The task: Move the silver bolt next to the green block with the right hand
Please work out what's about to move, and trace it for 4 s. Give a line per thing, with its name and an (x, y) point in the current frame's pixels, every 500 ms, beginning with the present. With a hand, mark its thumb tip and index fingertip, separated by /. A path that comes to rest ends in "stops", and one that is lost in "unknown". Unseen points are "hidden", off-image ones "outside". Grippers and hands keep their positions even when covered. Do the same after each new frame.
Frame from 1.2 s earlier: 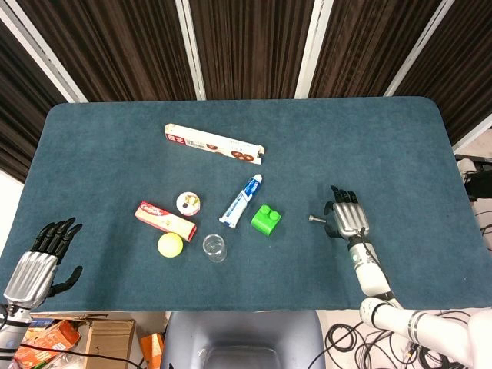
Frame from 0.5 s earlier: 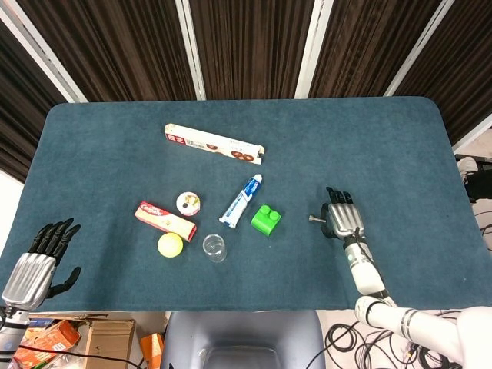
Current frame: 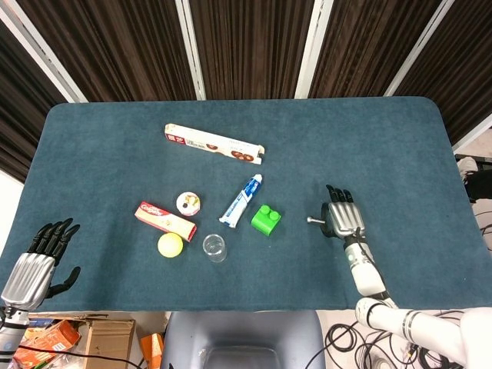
right robot hand: (322, 224)/(323, 218) (317, 221)/(319, 214) (314, 217)/(316, 210) (317, 218)/(316, 204) (344, 230)/(342, 213) (364, 244)/(365, 233) (361, 240)/(362, 234) (361, 240)/(362, 234) (354, 236)/(355, 230)

